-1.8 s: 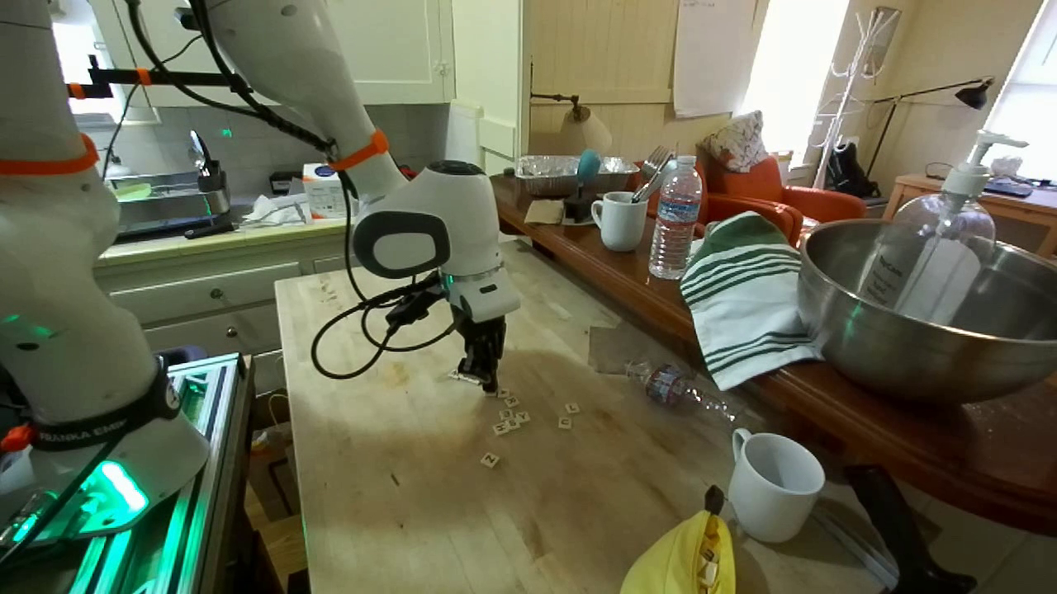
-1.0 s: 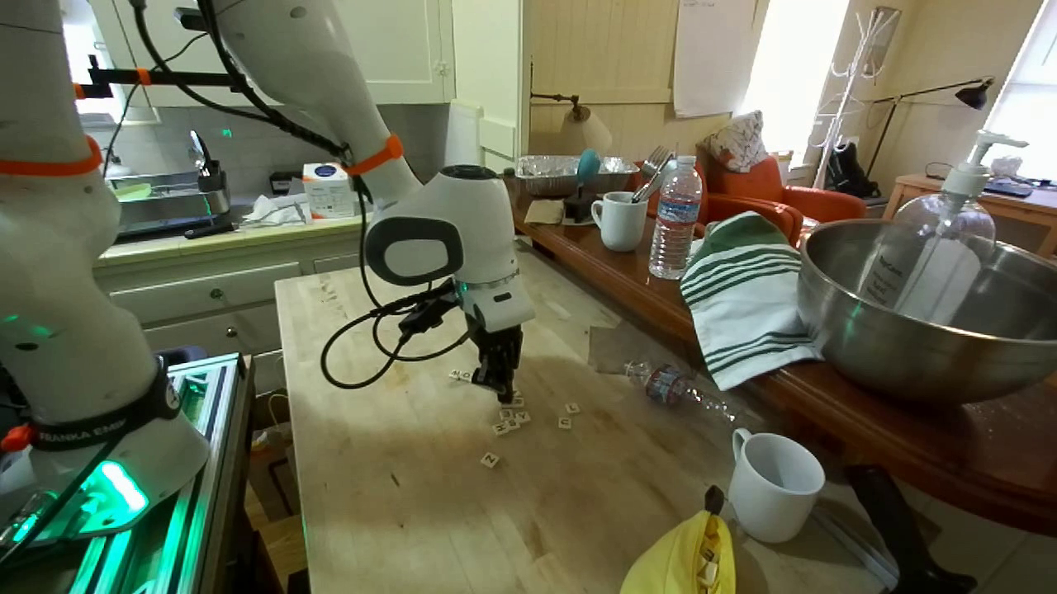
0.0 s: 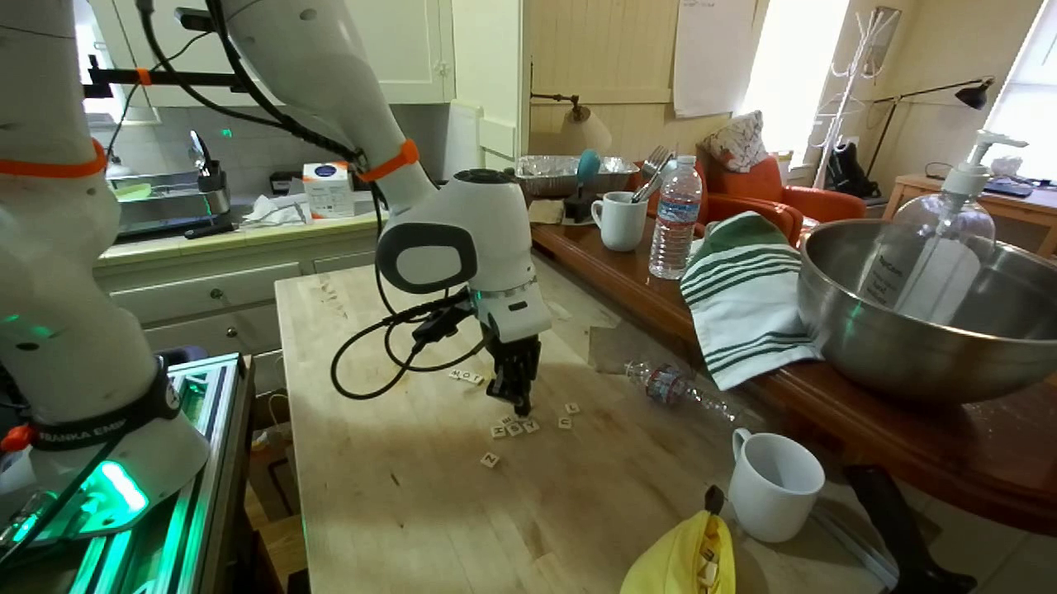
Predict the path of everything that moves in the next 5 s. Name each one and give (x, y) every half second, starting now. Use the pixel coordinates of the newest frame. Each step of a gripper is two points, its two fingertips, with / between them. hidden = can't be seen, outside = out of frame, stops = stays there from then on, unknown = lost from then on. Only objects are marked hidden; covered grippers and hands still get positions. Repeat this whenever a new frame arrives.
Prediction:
cream letter tile: hidden (514, 393) (514, 393) (514, 393) hidden (525, 411) stops
gripper: (523, 413)/(523, 412) (527, 394)/(528, 394) (520, 387)/(520, 387) (517, 394)/(518, 394) (526, 409)/(526, 409) (529, 405)/(529, 405) (521, 375)/(521, 375) (500, 363)/(500, 362) (488, 361)/(489, 361) (481, 367)/(481, 367) (477, 375)/(477, 375)

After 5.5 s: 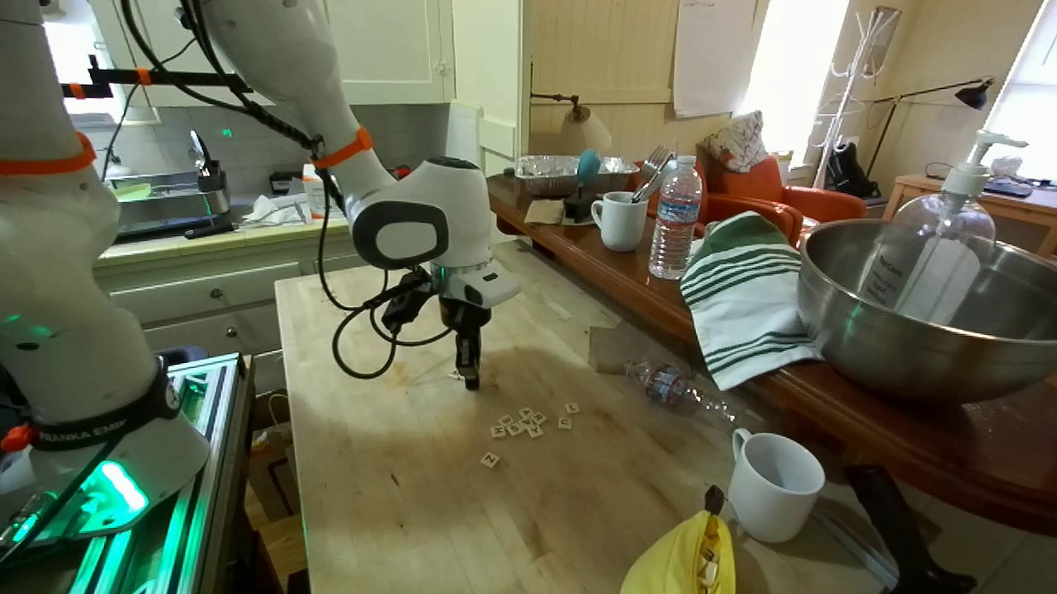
cream letter tile: hidden hidden (481, 381) (482, 380) (485, 380) (500, 382) (518, 386) (520, 388) hidden hidden hidden
gripper: (473, 386)/(473, 386) (481, 389)/(481, 389) (489, 385)/(489, 385) (488, 381)/(488, 381) (489, 379)/(489, 378) (515, 383)/(515, 383) (532, 389)/(532, 389) (533, 385)/(533, 385) (528, 410)/(528, 409) (523, 422)/(524, 422) (524, 424)/(524, 424)

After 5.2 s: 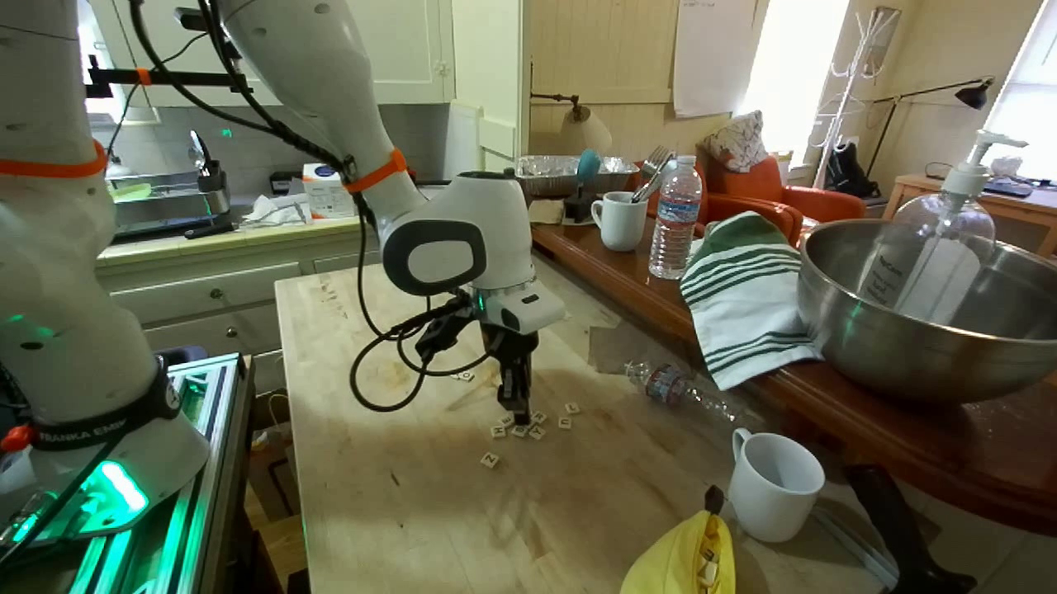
cream letter tile: (525, 424) (516, 415) (505, 405) (493, 395) (483, 388) (479, 385) stops
gripper: (523, 422)/(523, 422) (518, 413)/(518, 413) (503, 406)/(503, 406) (492, 395)/(492, 395) (482, 385)/(482, 385) (479, 381)/(479, 381) (478, 381)/(478, 380) (475, 379)/(475, 379) (470, 380)/(470, 379) (477, 374)/(477, 374) (481, 366)/(481, 366)

